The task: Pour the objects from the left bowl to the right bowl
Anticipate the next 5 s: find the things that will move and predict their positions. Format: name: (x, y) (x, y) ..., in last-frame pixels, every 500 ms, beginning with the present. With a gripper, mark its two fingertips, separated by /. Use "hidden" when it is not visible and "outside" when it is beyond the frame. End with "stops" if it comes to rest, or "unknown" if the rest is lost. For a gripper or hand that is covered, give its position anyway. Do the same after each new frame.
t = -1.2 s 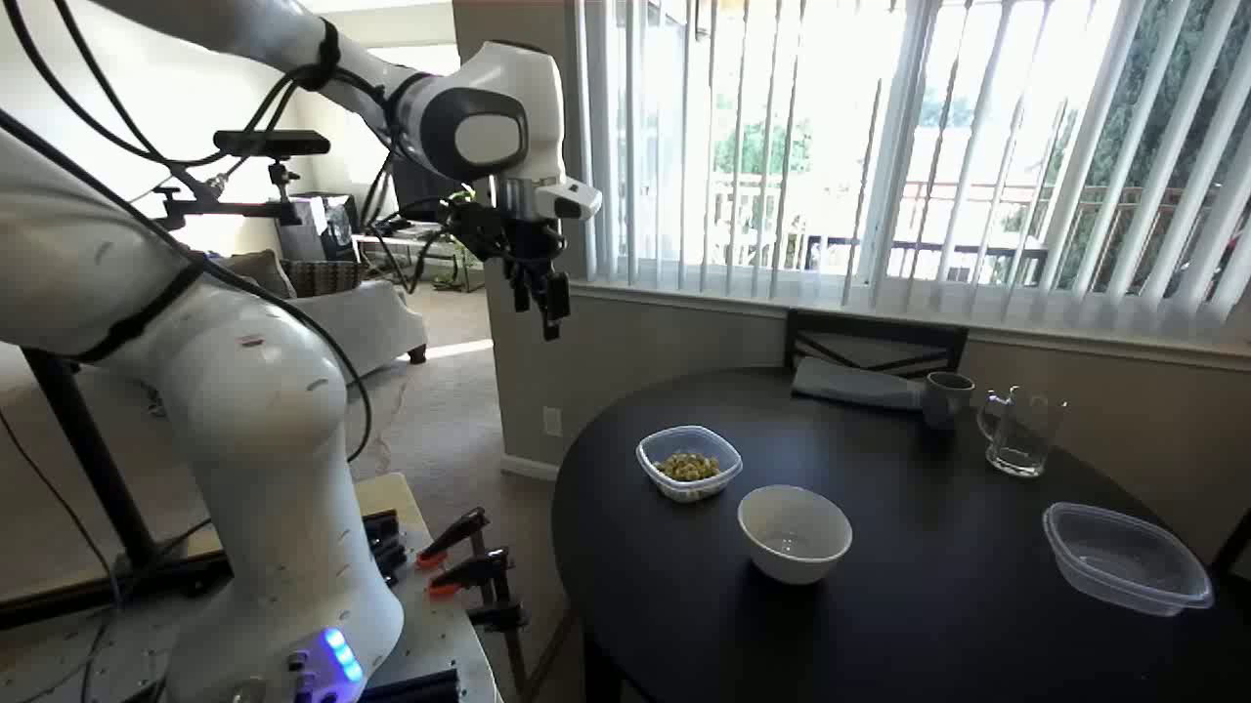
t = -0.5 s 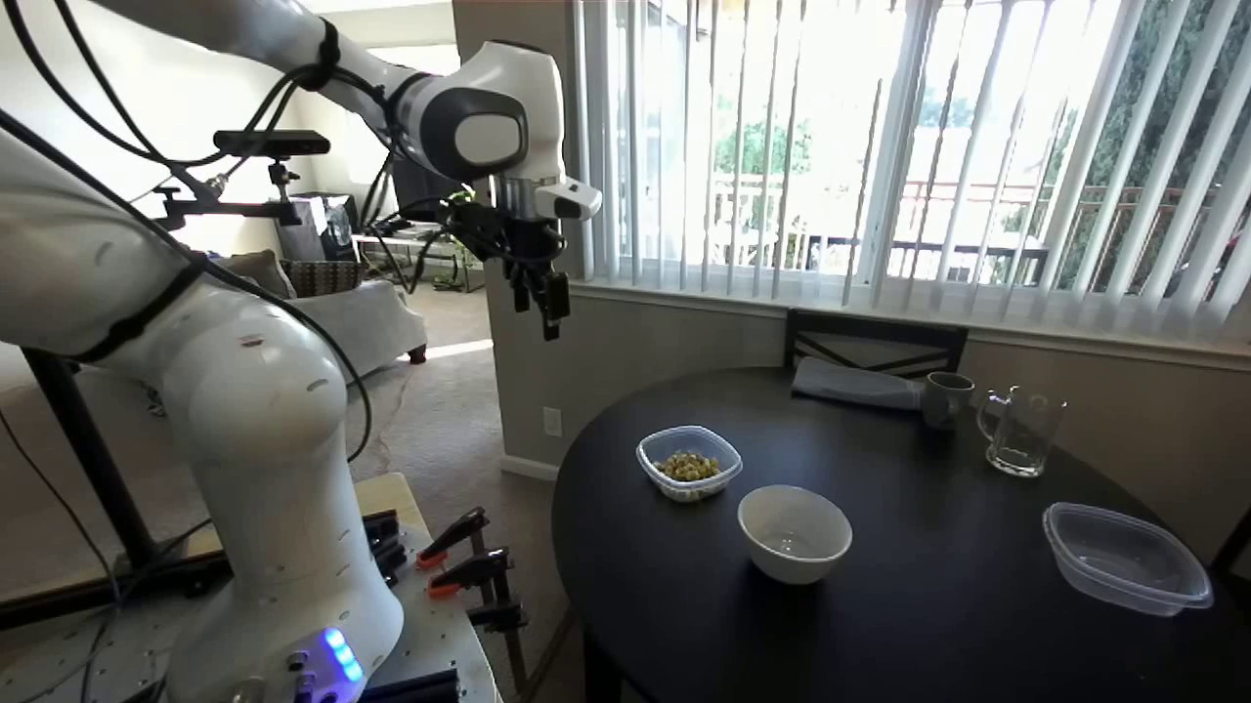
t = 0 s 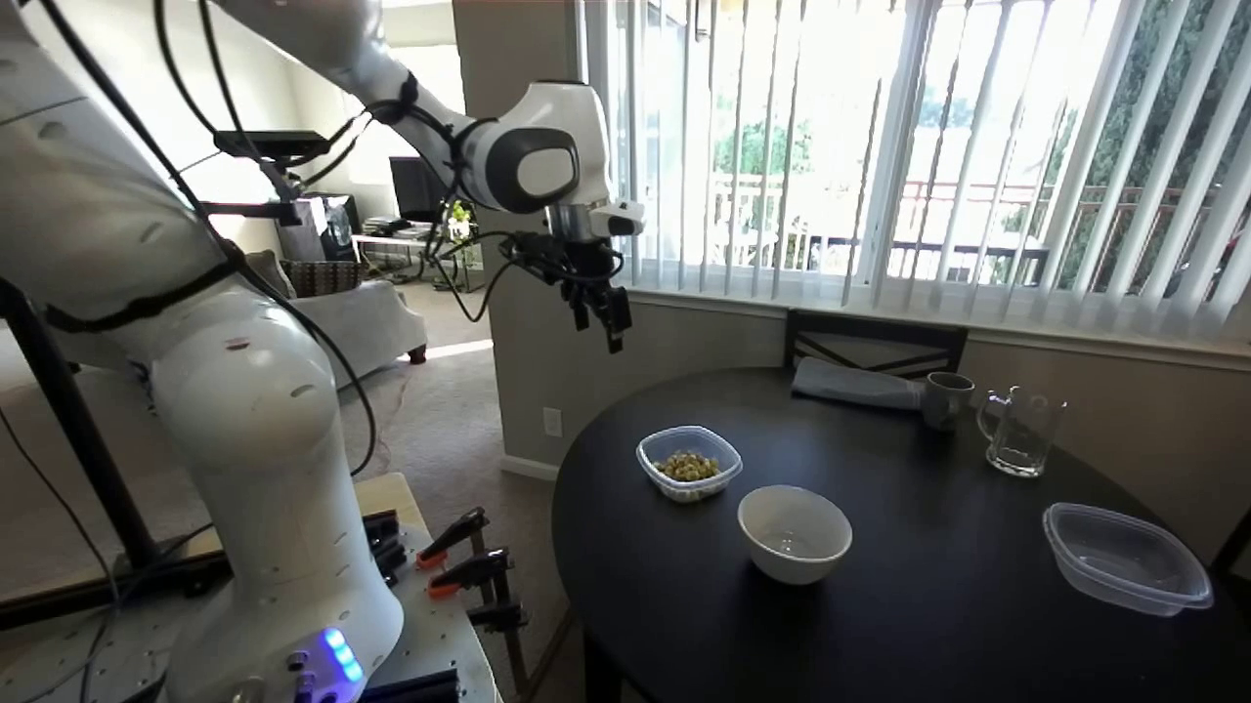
small clear plastic bowl: (688, 463) (688, 463) (688, 463) (688, 463) (688, 463) (688, 463) (688, 463) (689, 462) (692, 455) (697, 445) (702, 433)
pile of small yellowish food pieces: (686, 469) (686, 469) (686, 469) (686, 469) (686, 469) (686, 469) (686, 469) (687, 468) (692, 466) (698, 457) (706, 443)
gripper: (615, 351)/(585, 331) (672, 383)/(641, 363) (692, 402)/(661, 382) (695, 403)/(665, 383) (721, 420)/(693, 401) (734, 466)/(706, 448) (730, 493)/(702, 476) (724, 493)/(709, 484) (723, 483)/(718, 480) (724, 466)/(722, 465) (719, 441)/(718, 440)

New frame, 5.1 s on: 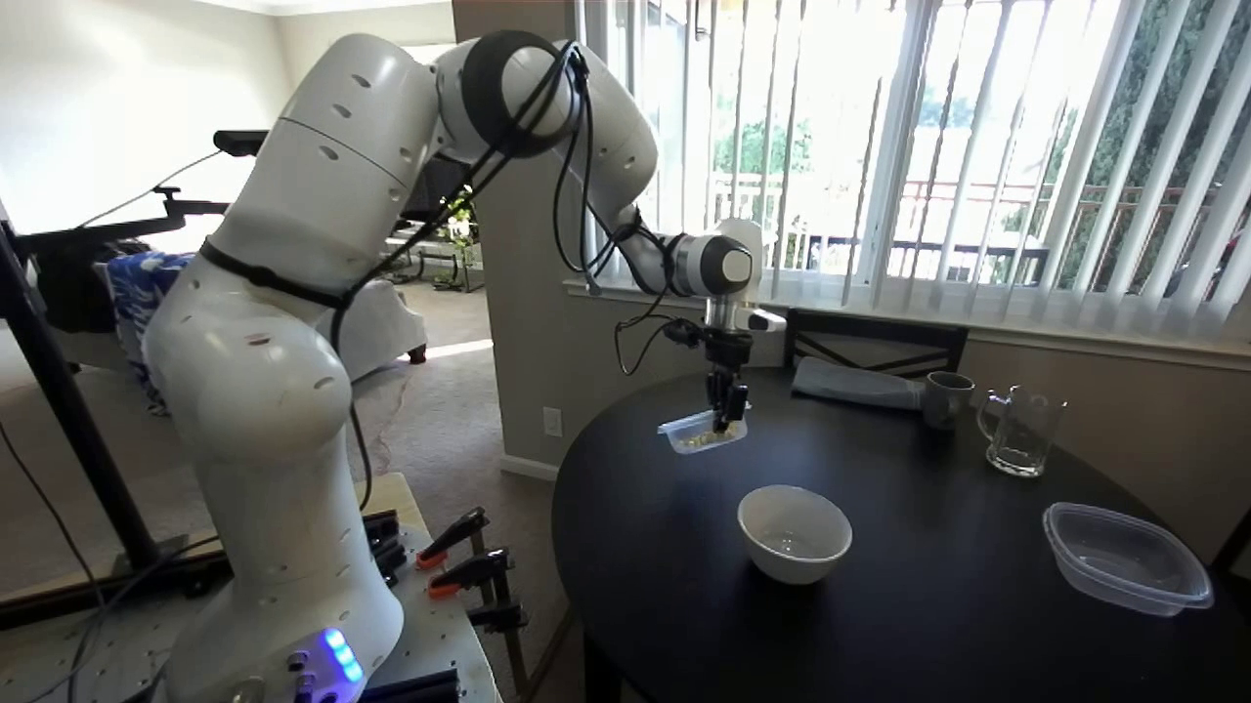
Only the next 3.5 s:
small clear plastic bowl: (704, 430) (742, 430) (772, 433) (787, 442) (794, 448) (807, 459) (801, 469) (790, 452)
pile of small yellowish food pieces: (708, 439) (745, 444) (776, 454) (792, 470) (800, 486) (808, 501) (799, 517) (785, 510)
gripper: (721, 435)/(720, 434) (750, 432)/(749, 431) (774, 438)/(775, 438) (774, 438)/(775, 438) (764, 438)/(766, 439) (776, 446)/(778, 448) (764, 447)/(767, 449) (753, 429)/(755, 431)

